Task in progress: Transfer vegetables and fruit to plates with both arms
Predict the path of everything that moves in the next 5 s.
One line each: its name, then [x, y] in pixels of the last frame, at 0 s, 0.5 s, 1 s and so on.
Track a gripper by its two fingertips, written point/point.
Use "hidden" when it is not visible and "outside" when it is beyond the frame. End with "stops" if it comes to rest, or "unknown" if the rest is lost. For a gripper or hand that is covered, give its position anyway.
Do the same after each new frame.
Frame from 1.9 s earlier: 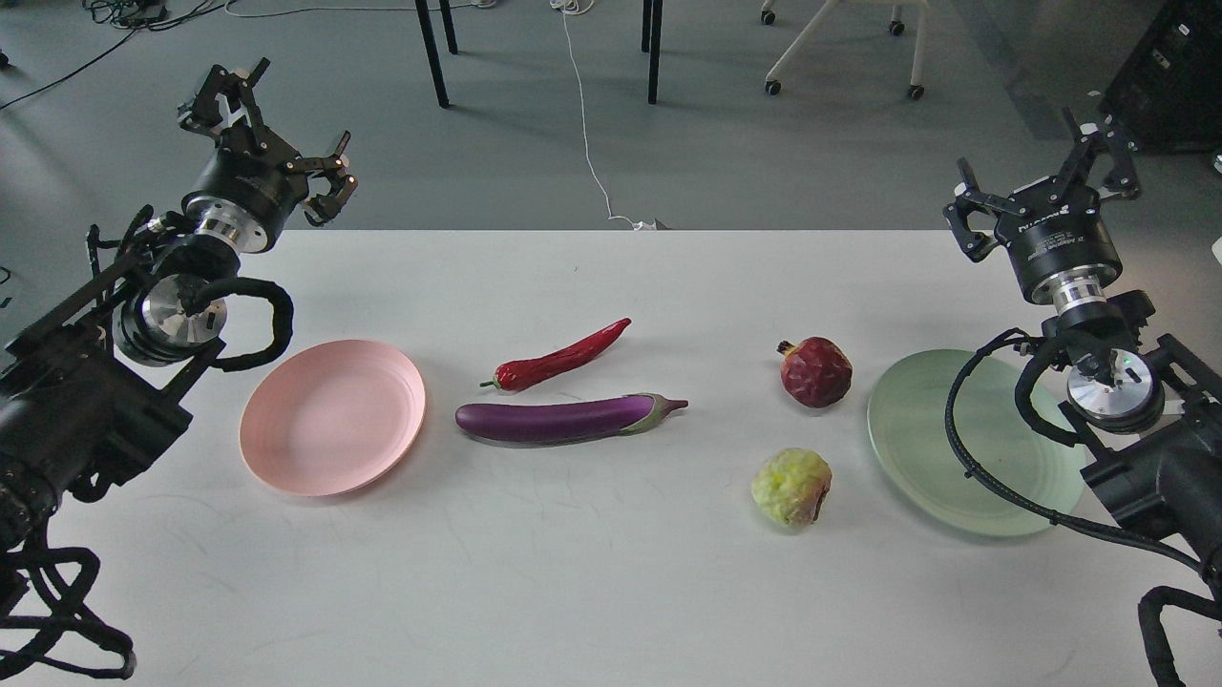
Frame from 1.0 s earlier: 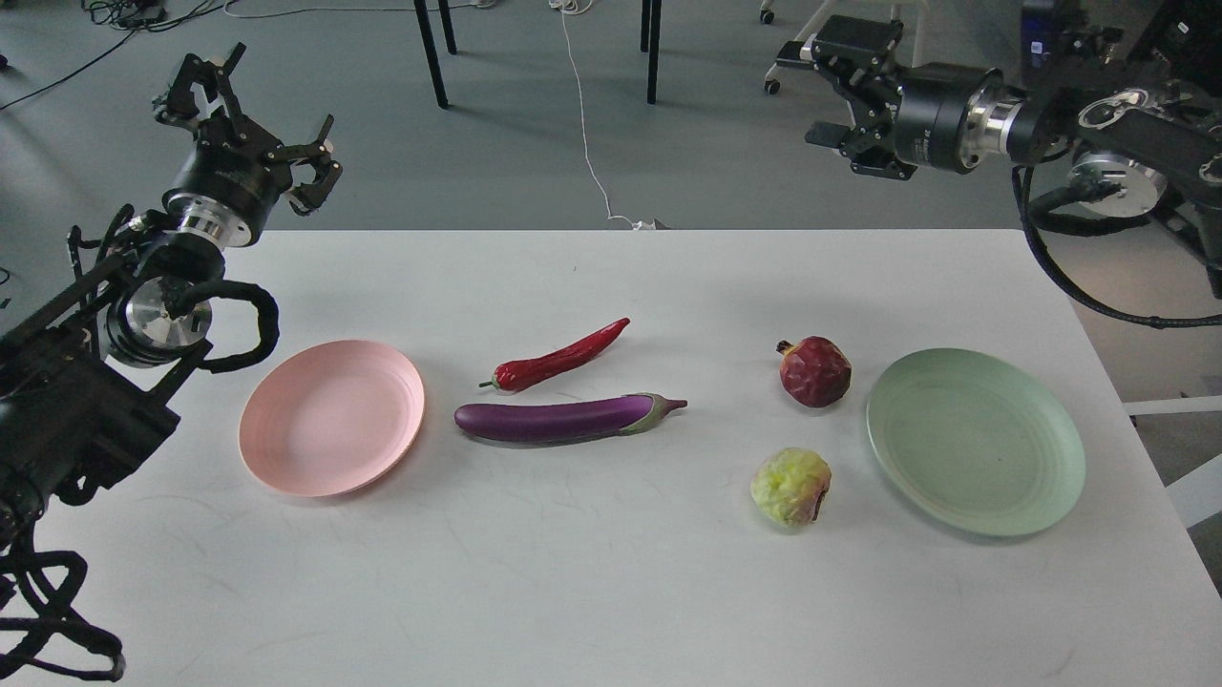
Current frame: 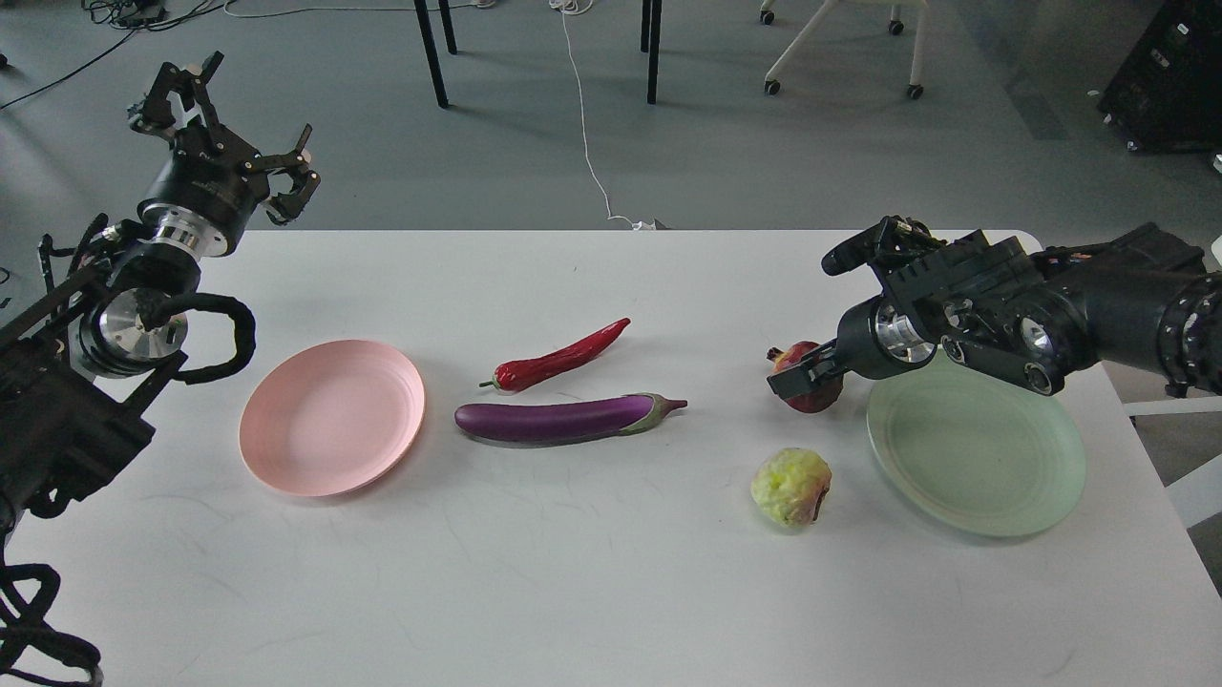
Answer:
red pomegranate: [808, 376] [842, 328] [937, 374] [1033, 421] [1034, 421] hidden [1035, 420] stops
yellow-green bumpy fruit: [791, 489] [791, 489] [791, 489] [791, 489] [791, 489] [783, 498] [888, 427] [930, 434] [956, 439] stops
robot's left gripper: [221, 60]/[306, 124] [202, 58]/[288, 122] [198, 65]/[283, 129] [196, 71]/[281, 134] [192, 70]/[277, 134] [190, 78]/[275, 141] [182, 77]/[268, 140] [184, 79]/[269, 142] [180, 41]/[264, 114] [485, 29]/[476, 104] [658, 338]/[613, 311]
robot's right gripper: [780, 383]/[819, 362] [855, 329]/[884, 315] [984, 416]/[1039, 391] [932, 355]/[993, 322] [778, 459]/[822, 415] [770, 508]/[790, 486] [878, 439]/[902, 415] [934, 466]/[985, 422] [895, 351]/[953, 322] [903, 90]/[932, 143] [1053, 57]/[989, 135]

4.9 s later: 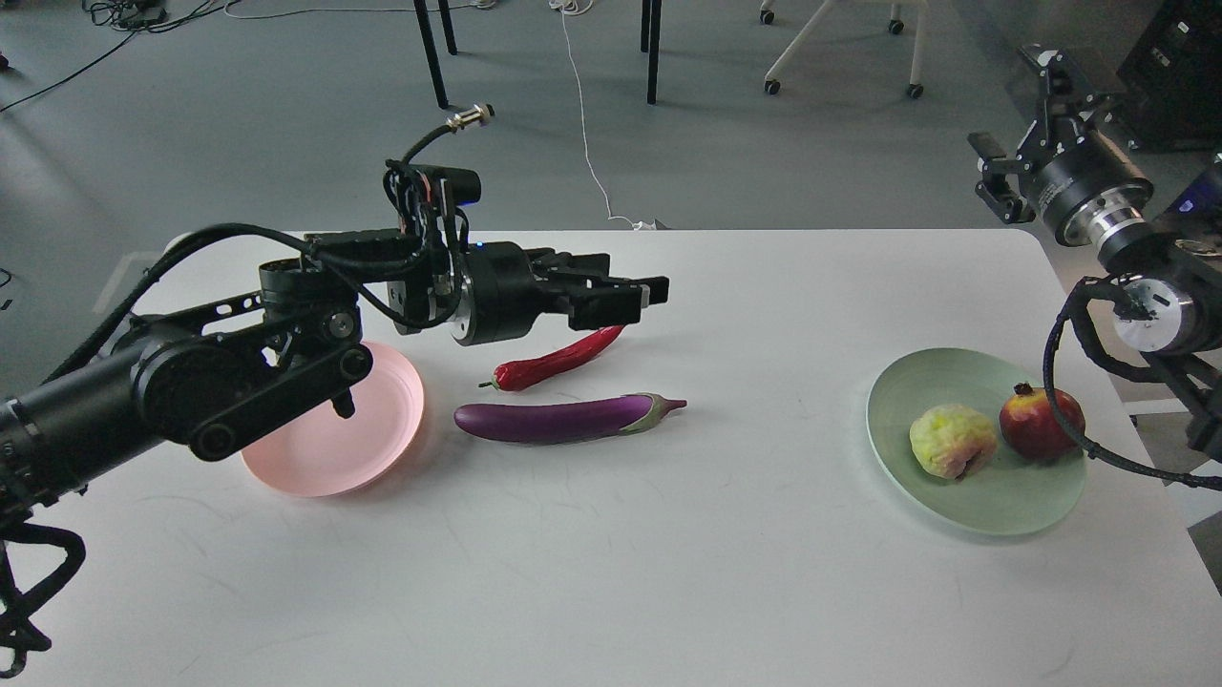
purple eggplant: [567, 418] [567, 418] [565, 409] [448, 393] [340, 399] [325, 410] stops
red chili pepper: [557, 359] [557, 359] [557, 359] [557, 359] [557, 359] [557, 359] [557, 359] [557, 359] [559, 356] [502, 340] [401, 393]
robot's left gripper: [662, 286]/[616, 273] [592, 443]/[567, 401] [573, 424]/[569, 418] [415, 350]/[408, 343] [343, 418]/[308, 395] [421, 337]/[386, 310] [587, 385]/[562, 358] [577, 386]/[552, 359] [538, 383]/[533, 379] [544, 339]/[541, 336] [359, 454]/[354, 447]
robot's right gripper: [1024, 49]/[976, 130] [1056, 152]/[973, 213] [1051, 145]/[966, 206] [1040, 150]/[955, 210] [1030, 152]/[947, 211] [1020, 161]/[938, 220] [1031, 170]/[949, 228] [1032, 172]/[950, 229] stops

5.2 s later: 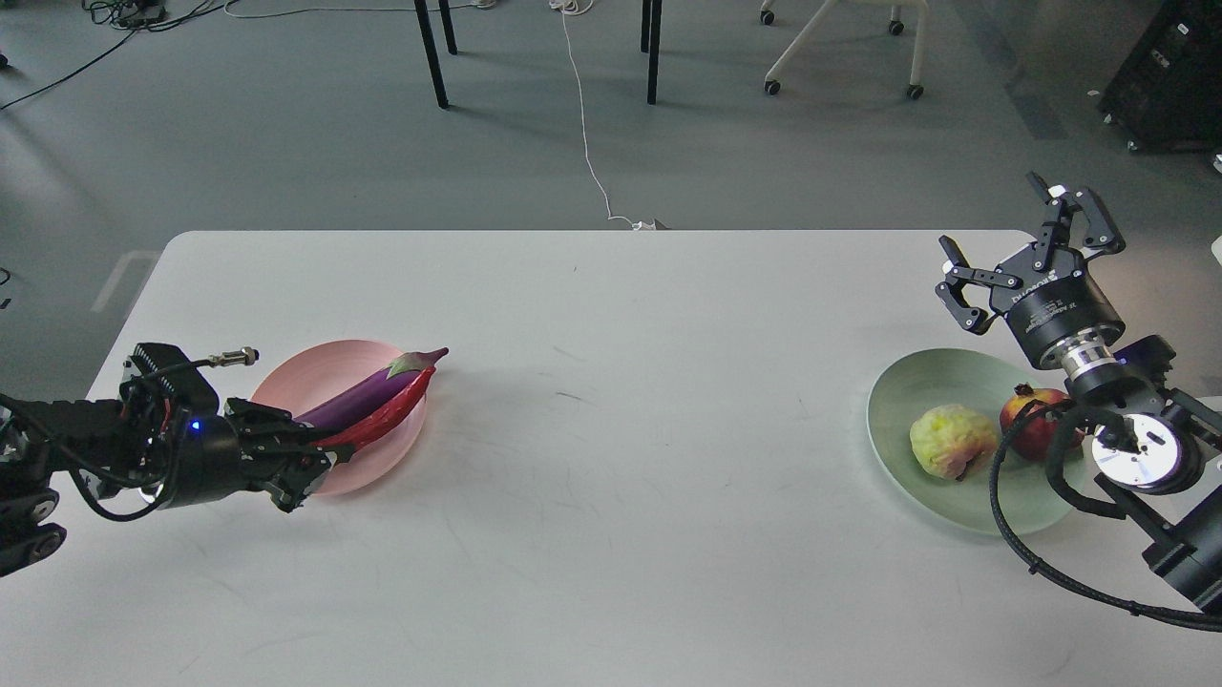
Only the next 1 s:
robot's left gripper: [352, 470]/[326, 441] [356, 315]/[303, 307] [268, 76]/[280, 148]
robot's right gripper: [1030, 177]/[948, 234] [1036, 169]/[954, 227] [1115, 97]/[1016, 153]

